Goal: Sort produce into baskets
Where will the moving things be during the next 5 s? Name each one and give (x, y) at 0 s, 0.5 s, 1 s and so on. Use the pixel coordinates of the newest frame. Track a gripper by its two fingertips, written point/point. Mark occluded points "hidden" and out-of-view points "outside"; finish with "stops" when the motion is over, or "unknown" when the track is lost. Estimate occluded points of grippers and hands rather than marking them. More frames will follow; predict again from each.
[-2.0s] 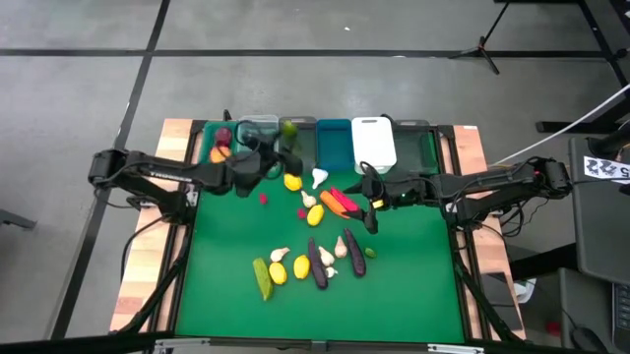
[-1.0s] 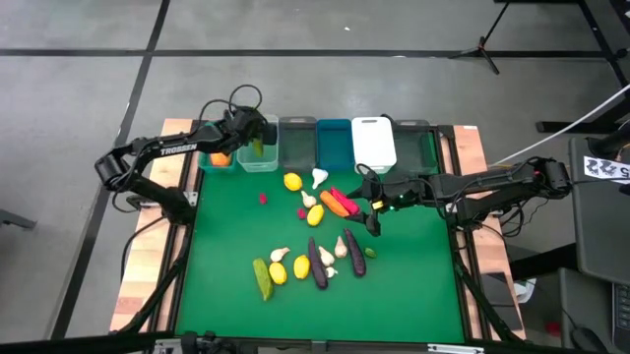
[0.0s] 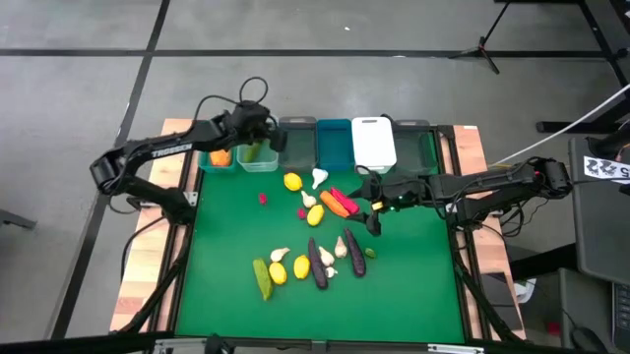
light green gourd: (263, 278) (263, 278) (263, 278) hidden hidden hidden hidden (270, 162) (260, 137) (262, 142) (266, 146)
robot's left gripper: (274, 126)/(288, 133) (283, 193)/(283, 213) (275, 262)/(266, 284) (267, 269)/(253, 286) (271, 273)/(258, 287) (268, 273)/(263, 281) (270, 253)/(268, 266) (264, 152)/(275, 159) (257, 131)/(267, 132) (259, 136)/(269, 136) (263, 138)/(277, 141)
robot's right gripper: (346, 216)/(348, 197) (344, 238)/(345, 218) (344, 237)/(345, 218) stops

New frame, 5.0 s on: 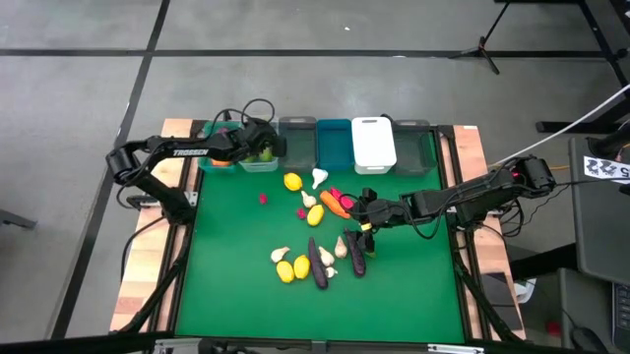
small red radish: (263, 199) (263, 199) hidden (263, 197) (267, 190) (270, 182) (274, 171) (283, 143) (302, 153) (310, 160) (310, 160)
robot's left gripper: (263, 138)/(277, 141) (278, 142)/(290, 153) (257, 174)/(272, 180) (260, 188)/(275, 194) (259, 193)/(271, 197) (269, 197)/(271, 198) (282, 162)/(284, 162) (286, 134)/(289, 134) (295, 137)/(303, 141) (305, 141)/(314, 149) (307, 157)/(314, 169)
robot's right gripper: (343, 233)/(345, 213) (343, 233)/(346, 213) (343, 233)/(345, 213) (343, 233)/(346, 213) (343, 233)/(346, 213) (343, 233)/(346, 213) (342, 233)/(346, 213) (343, 233)/(346, 213) (343, 232)/(346, 213) (342, 221)/(348, 202) (341, 209)/(350, 193)

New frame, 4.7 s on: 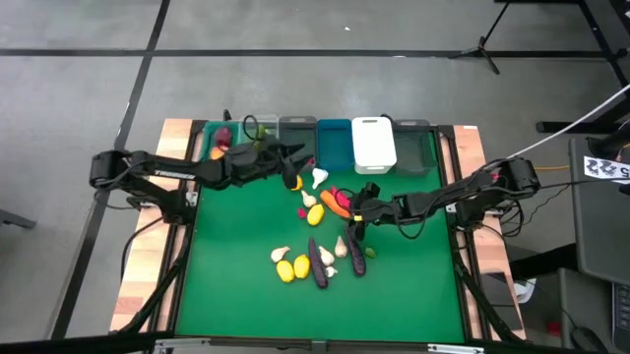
long pink-red pepper: (344, 200) (342, 199) (341, 198) (340, 195) (345, 184) (346, 181) (345, 182) (339, 180) (335, 174) (340, 163) (339, 164)
robot's left gripper: (305, 146)/(313, 156) (307, 160)/(314, 172) (307, 164)/(314, 176) (307, 157)/(313, 168) (317, 158)/(320, 169) (318, 164)/(323, 176) (318, 166)/(323, 178) (318, 162)/(322, 174) (318, 162)/(317, 176) (322, 165)/(321, 179) (330, 155)/(331, 169)
robot's right gripper: (340, 217)/(347, 200) (342, 208)/(351, 192) (341, 210)/(349, 197) (338, 203)/(342, 196) (334, 179)/(338, 171) (343, 185)/(350, 174) (345, 191)/(354, 180) (345, 188)/(349, 183) (334, 179)/(338, 174) (341, 174)/(343, 167) (340, 176)/(342, 168)

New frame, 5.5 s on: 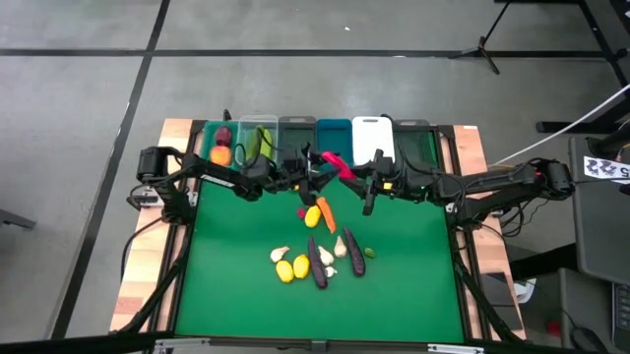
long pink-red pepper: (339, 165) (337, 159) (335, 152) (314, 142) (295, 136) (298, 141) stops
orange carrot: (327, 214) (327, 214) (327, 214) (327, 214) (327, 214) (327, 214) (327, 214) (327, 214) (328, 212) (329, 210) (334, 195)
robot's left gripper: (339, 155)/(340, 170) (339, 159)/(340, 165) (338, 150)/(339, 155) (308, 123)/(314, 126) (295, 128)/(301, 130) (300, 132)/(311, 140) (298, 129)/(309, 141) (302, 142)/(312, 156) (302, 144)/(312, 158) (302, 144)/(312, 158) (298, 132)/(307, 146)
robot's right gripper: (340, 176)/(342, 169) (339, 179)/(341, 171) (339, 194)/(343, 177) (344, 201)/(351, 184) (344, 201)/(350, 184) (343, 203)/(350, 187) (333, 210)/(344, 195) (323, 219)/(334, 203) (325, 218)/(337, 204) (329, 215)/(332, 211) (330, 201)/(334, 196)

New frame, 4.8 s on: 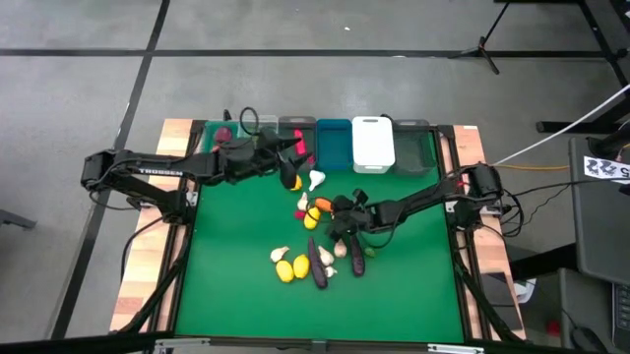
orange carrot: (330, 208) (338, 179) (341, 168) (344, 159) (341, 161) (341, 161) (341, 164) (339, 150) (314, 128) (291, 139) (286, 147)
robot's left gripper: (302, 139)/(311, 152) (299, 133)/(304, 150) (308, 152)/(306, 172) (324, 152)/(321, 172) (342, 148)/(340, 168) (346, 152)/(345, 166) (345, 154)/(345, 162) (344, 142)/(344, 149) (322, 115)/(327, 119) (283, 120)/(292, 121) (291, 129)/(305, 136)
robot's right gripper: (329, 211)/(332, 207) (336, 182)/(340, 178) (345, 164)/(349, 158) (344, 165)/(347, 158) (340, 168)/(343, 162) (340, 168)/(344, 161) (338, 174)/(342, 166) (338, 191)/(345, 171) (346, 194)/(355, 176) (351, 191)/(361, 174) (351, 191)/(362, 174)

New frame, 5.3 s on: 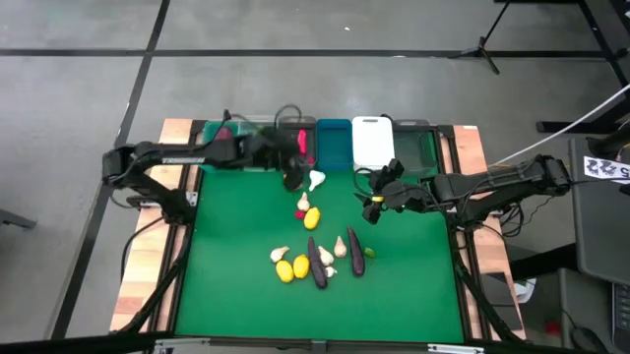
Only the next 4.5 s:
small red radish: (299, 214) (299, 214) (299, 214) (299, 214) (299, 214) (300, 213) (300, 202) (294, 169) (290, 151) (289, 150)
robot's left gripper: (303, 155)/(310, 170) (302, 199)/(304, 217) (297, 202)/(299, 219) (298, 207)/(300, 223) (298, 209)/(300, 220) (298, 210)/(300, 217) (301, 208)/(302, 211) (292, 165)/(294, 168) (284, 144)/(287, 146) (288, 150)/(290, 153)

